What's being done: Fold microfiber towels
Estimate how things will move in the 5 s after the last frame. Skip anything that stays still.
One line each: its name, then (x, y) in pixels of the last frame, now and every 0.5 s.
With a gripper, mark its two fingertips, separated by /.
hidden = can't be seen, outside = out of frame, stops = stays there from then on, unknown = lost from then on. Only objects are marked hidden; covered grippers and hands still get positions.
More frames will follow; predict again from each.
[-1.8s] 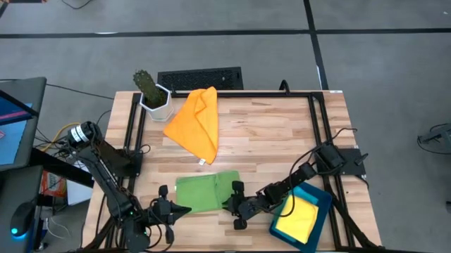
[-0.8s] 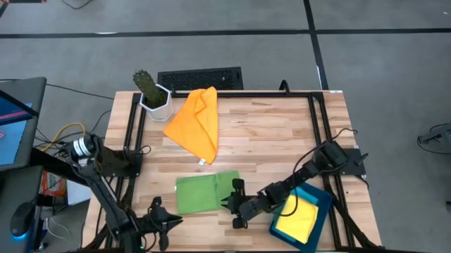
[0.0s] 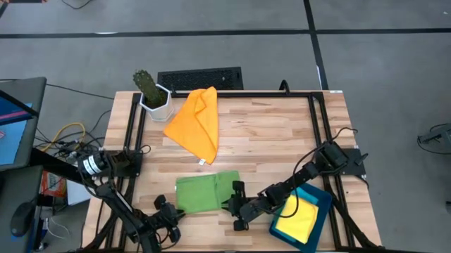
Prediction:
green microfiber towel: (208, 192) (208, 192) (208, 192) (207, 192) (207, 193) (209, 193) (214, 193) (221, 191) (225, 190) stops
robot's left gripper: (183, 211)/(184, 214) (184, 212)/(184, 213) (184, 212)/(184, 212) (184, 214)/(184, 214) (185, 211)/(185, 211) (193, 210)/(193, 210) (207, 208)/(207, 208) (222, 205)/(222, 205) (232, 203)/(232, 203) (235, 204)/(235, 205) (229, 203)/(229, 212)
robot's right gripper: (222, 208)/(222, 203) (217, 211)/(217, 207) (230, 207)/(230, 201) (220, 207)/(220, 202) (220, 205)/(220, 200) (221, 206)/(221, 201) (221, 206)/(221, 201) (229, 198)/(230, 194) (234, 199)/(234, 194) (235, 199)/(236, 194) (237, 199)/(238, 194)

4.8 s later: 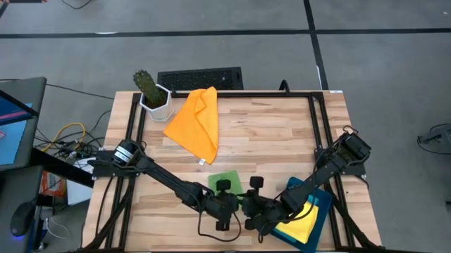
robot's left gripper: (236, 205)/(236, 210) (218, 209)/(219, 218) (218, 205)/(219, 210) (216, 210)/(217, 214) (220, 205)/(221, 207) (220, 213)/(220, 214) (221, 209)/(221, 211) (221, 209)/(221, 211) (219, 211)/(219, 212) (210, 211)/(210, 211) (214, 211)/(214, 211)
robot's right gripper: (236, 199)/(236, 194) (232, 203)/(232, 198) (229, 206)/(230, 201) (236, 203)/(236, 198) (238, 200)/(239, 196) (238, 200)/(238, 195) (227, 204)/(227, 199) (219, 198)/(220, 193) (217, 199)/(218, 195) (213, 204)/(214, 199) (216, 200)/(216, 196)

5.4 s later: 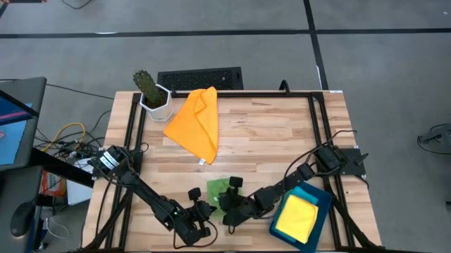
robot's left gripper: (216, 208)/(216, 208) (216, 210)/(216, 210) (216, 210)/(216, 210) (217, 210)/(217, 210) (217, 211)/(217, 211) (222, 213)/(222, 213) (216, 199)/(216, 199) stops
robot's right gripper: (219, 198)/(219, 193) (218, 200)/(219, 196) (228, 189)/(229, 185) (220, 203)/(221, 198) (230, 191)/(232, 187) (236, 193)/(238, 188) (234, 202)/(236, 198) (240, 196)/(242, 192) (239, 186)/(247, 176) (233, 194)/(242, 184) (237, 193)/(238, 193)

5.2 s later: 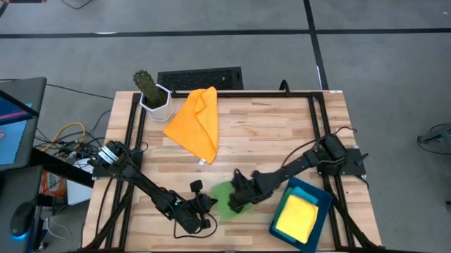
green microfiber towel: (232, 200) (256, 192) (274, 199) (288, 211) (296, 218) (300, 216) stops
robot's left gripper: (217, 200)/(217, 200) (217, 198)/(217, 198) (218, 196)/(218, 196) (221, 194)/(221, 194) (223, 191)/(223, 191) (223, 191)/(223, 191) (217, 184)/(217, 184) (216, 184)/(216, 184) (211, 183)/(211, 183) (205, 181)/(205, 182) (204, 160)/(206, 163)
robot's right gripper: (239, 194)/(239, 193) (257, 189)/(258, 189) (287, 199)/(287, 198) (299, 213)/(300, 213) (309, 220)/(311, 220) (317, 215)/(325, 211) (288, 220)/(292, 216) (289, 213)/(293, 210) (291, 203)/(294, 200) (292, 199)/(295, 196) (281, 187)/(284, 184)

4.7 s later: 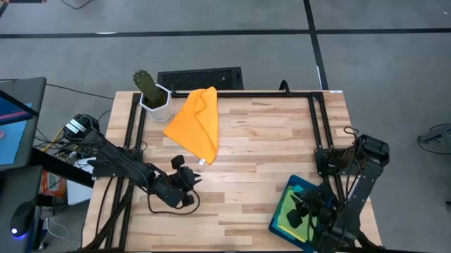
orange microfiber towel: (197, 125) (197, 125) (198, 129) (203, 148) (199, 171) (197, 174) (201, 175) (202, 175) (202, 175) (207, 165) (213, 143)
robot's left gripper: (201, 177)/(202, 180) (207, 157)/(208, 161) (210, 162)/(211, 166) (207, 192)/(207, 192) (191, 220)/(191, 220) (186, 224)/(186, 224) (186, 223)/(186, 223) (187, 223)/(187, 223) (188, 221)/(188, 221) (182, 195)/(182, 195) (174, 136)/(174, 136)
robot's right gripper: (291, 196)/(295, 193) (278, 184)/(281, 181) (277, 184)/(281, 181) (261, 175)/(264, 171) (213, 169)/(213, 163) (206, 164)/(205, 156) (215, 162)/(214, 156) (221, 162)/(220, 156) (225, 157)/(225, 157) (248, 153)/(248, 153) (257, 116)/(257, 115)

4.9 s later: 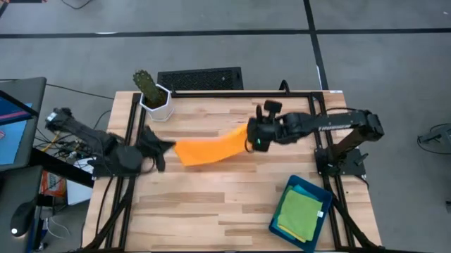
orange microfiber towel: (214, 148) (211, 121) (221, 150) (225, 164) stops
robot's left gripper: (176, 146)/(176, 146) (168, 115)/(168, 115) (174, 157)/(174, 157) (184, 172)/(184, 172) (186, 160)/(186, 160) (189, 159)/(189, 159) (187, 155)/(187, 155) (187, 154)/(187, 154) (186, 151)/(189, 156) (198, 155)/(199, 158) (196, 148)/(197, 153)
robot's right gripper: (256, 123)/(257, 123) (259, 112)/(260, 112) (263, 160)/(263, 159) (266, 169)/(267, 168) (265, 157)/(265, 156) (265, 154)/(265, 153) (263, 153)/(264, 151) (262, 149)/(263, 148) (261, 147)/(264, 142) (255, 154)/(258, 147) (263, 151)/(266, 143)

